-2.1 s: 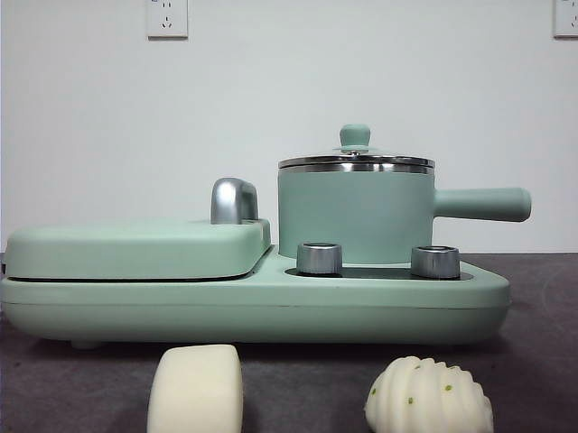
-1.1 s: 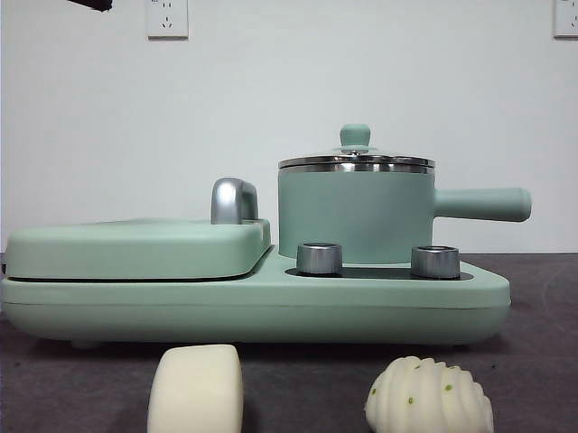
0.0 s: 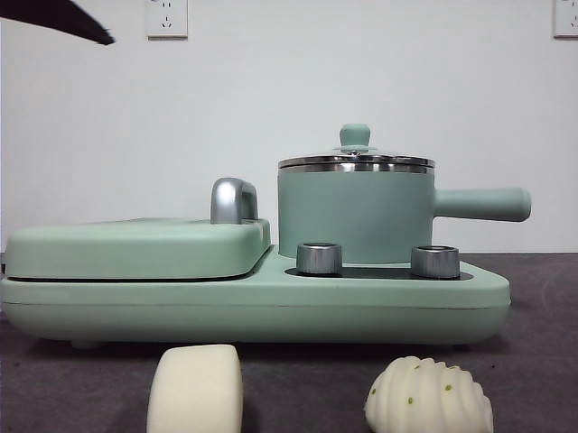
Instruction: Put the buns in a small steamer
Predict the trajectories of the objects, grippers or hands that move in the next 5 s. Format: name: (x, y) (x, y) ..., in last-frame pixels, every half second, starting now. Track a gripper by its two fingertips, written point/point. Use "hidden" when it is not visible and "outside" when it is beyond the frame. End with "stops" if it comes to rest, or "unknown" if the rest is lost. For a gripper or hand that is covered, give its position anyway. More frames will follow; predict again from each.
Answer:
glass lid with green knob: (356, 152) (356, 152) (356, 152) (356, 152) (356, 152) (355, 141) (337, 122) (257, 115) (200, 119) (203, 117) (191, 121)
smooth white bun: (195, 393) (195, 393) (195, 393) (195, 393) (195, 393) (195, 393) (195, 393) (195, 393) (196, 392) (203, 379) (296, 118)
left gripper: (107, 43)/(114, 40) (184, 51)/(189, 47) (249, 94)/(300, 60) (305, 123)/(364, 99) (336, 137)/(373, 128) (340, 130)/(368, 126) (323, 108)/(350, 103) (247, 100)/(272, 96) (193, 106)/(217, 102) (200, 105)/(225, 101) (183, 108)/(206, 106)
right gripper: outside outside outside outside outside outside outside (331, 162)/(380, 174) (111, 338)/(273, 362) (183, 369)/(244, 361) (281, 106)/(320, 105)

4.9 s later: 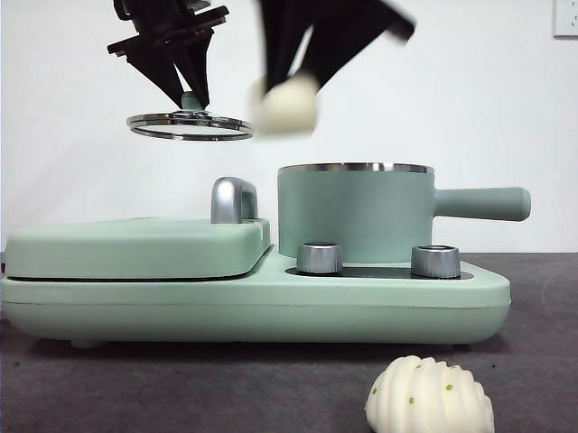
smooth white bun: (284, 106) (341, 164) hidden hidden hidden hidden hidden hidden hidden hidden hidden
ridged bun with green flecks: (428, 401) (428, 401) (428, 401) (428, 401) (428, 401) (428, 400) (426, 399) (390, 214) (371, 62) hidden hidden
right gripper: (268, 92)/(310, 91) (331, 161)/(358, 157) (324, 184)/(365, 191) (329, 93)/(382, 116) (420, 15)/(476, 57) (475, 115)/(540, 176) (429, 325)/(484, 328) (377, 205)/(426, 201) (365, 80)/(400, 83) (372, 180)/(400, 184) (364, 158)/(415, 167)

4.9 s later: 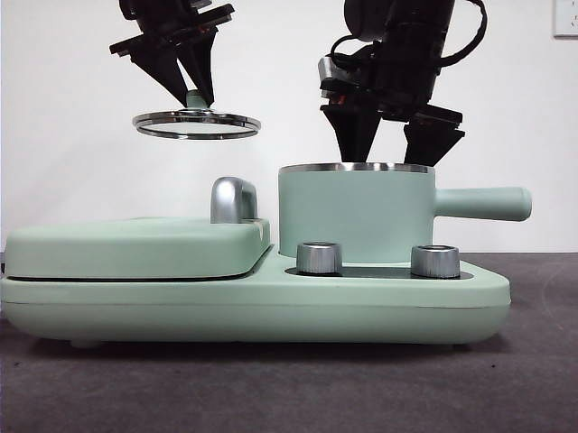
glass lid with green knob: (197, 120) (208, 118) (258, 112) (318, 102) (344, 120) (357, 138) (358, 144) (356, 147) (357, 152) stops
left gripper: (188, 106)/(211, 105) (198, 106)/(222, 103) (246, 98)/(271, 95) (303, 86)/(331, 80) (328, 104)/(357, 99) (341, 123)/(370, 118) (343, 131)/(371, 126) (342, 136)/(369, 132) (343, 144)/(370, 140) (323, 110)/(366, 91) outside
right gripper: (357, 189)/(406, 197) (383, 78)/(437, 94) outside outside outside outside outside outside outside outside outside

